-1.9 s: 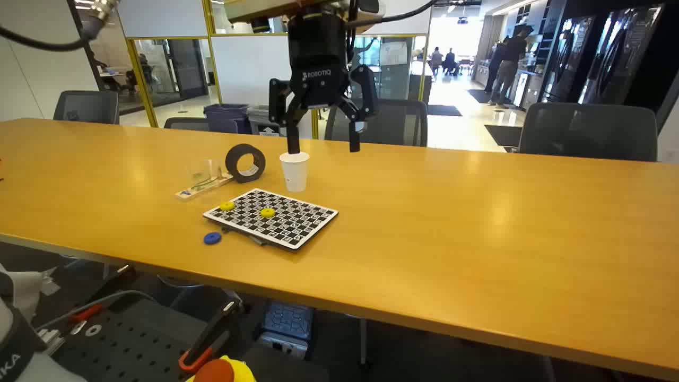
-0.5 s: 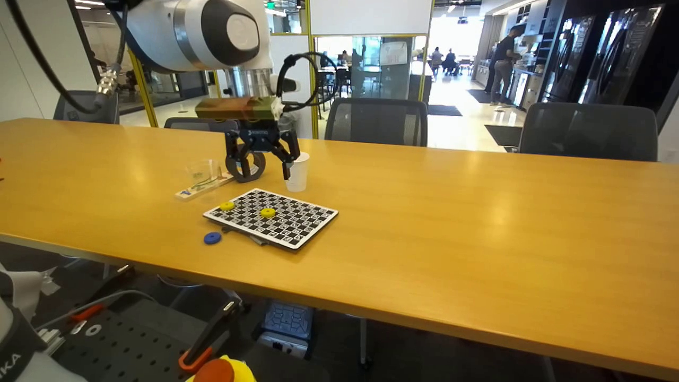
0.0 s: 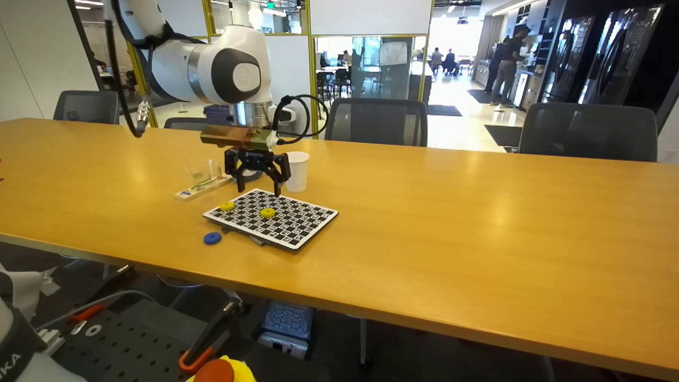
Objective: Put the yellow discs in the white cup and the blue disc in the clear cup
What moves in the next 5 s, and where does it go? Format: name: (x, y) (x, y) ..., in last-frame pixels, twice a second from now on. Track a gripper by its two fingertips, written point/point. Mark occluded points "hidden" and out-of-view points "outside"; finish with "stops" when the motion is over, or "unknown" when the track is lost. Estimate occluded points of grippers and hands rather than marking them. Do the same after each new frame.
yellow disc: (267, 212) (267, 212) (267, 212) (268, 212) (271, 213) (278, 206) (292, 165) (290, 145) (290, 151) hidden hidden
gripper: (276, 195)/(243, 192) (277, 203)/(245, 198) (280, 211)/(249, 206) (283, 215)/(253, 210) (280, 216)/(265, 213) (286, 209)/(273, 207) (303, 158)/(290, 158) (298, 143)/(286, 143) (298, 151)/(286, 151) (305, 149)/(282, 150) (291, 149)/(262, 151)

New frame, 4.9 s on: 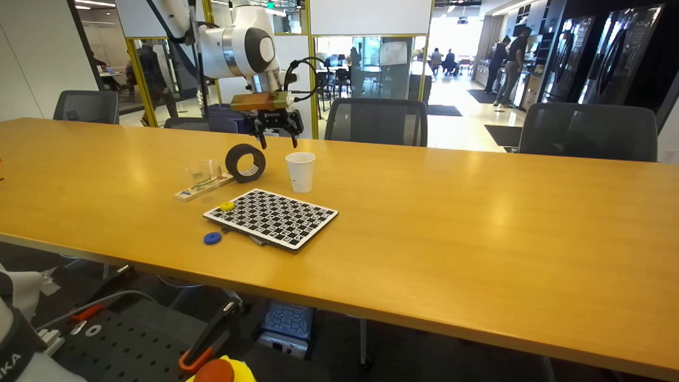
yellow disc: (227, 206) (227, 206) (227, 206) (227, 206) (227, 206) (227, 206) (227, 206) (229, 205) (247, 185) (269, 155) (282, 138)
gripper: (295, 147)/(266, 148) (270, 172)/(239, 173) (255, 190)/(223, 191) (244, 201)/(212, 199) (242, 205)/(210, 203) (243, 205)/(211, 203) (242, 206)/(213, 204) (238, 207)/(224, 205) (251, 194)/(238, 194) (281, 145)/(267, 147) (297, 141)/(284, 143)

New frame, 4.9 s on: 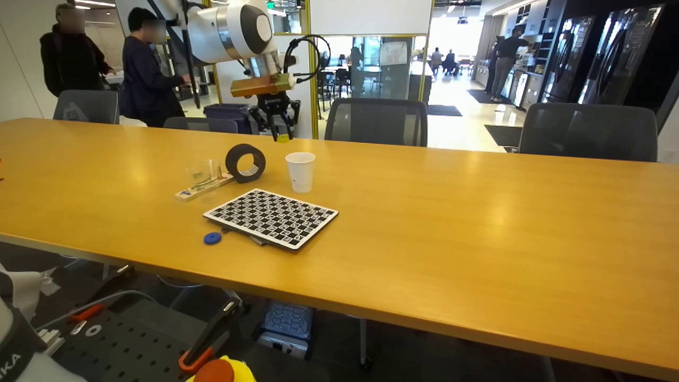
gripper: (292, 138)/(279, 140) (306, 151)/(293, 152) (307, 154)/(293, 154) (308, 152)/(280, 153) (278, 168)/(248, 168) (247, 205)/(219, 201) (234, 221)/(207, 214) (224, 234)/(200, 223) (220, 241)/(196, 229) stops

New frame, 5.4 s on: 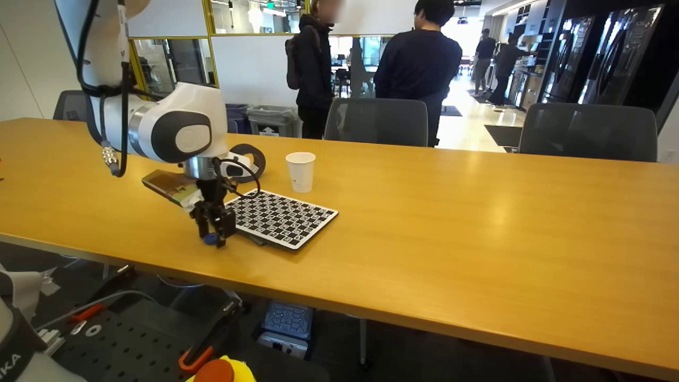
blue disc: (212, 238) (216, 238) (233, 224) (234, 186) (222, 158) (208, 155) (208, 156) (210, 159) (207, 176) (208, 194) (211, 196)
gripper: (221, 245)/(205, 236) (223, 242)/(212, 236) (243, 225)/(231, 222) (248, 177)/(235, 178) (230, 157)/(216, 159) (214, 154)/(199, 156) (217, 156)/(202, 158) (218, 159)/(204, 160) (218, 160)/(199, 162) (235, 146)/(203, 152) (251, 116)/(214, 125)

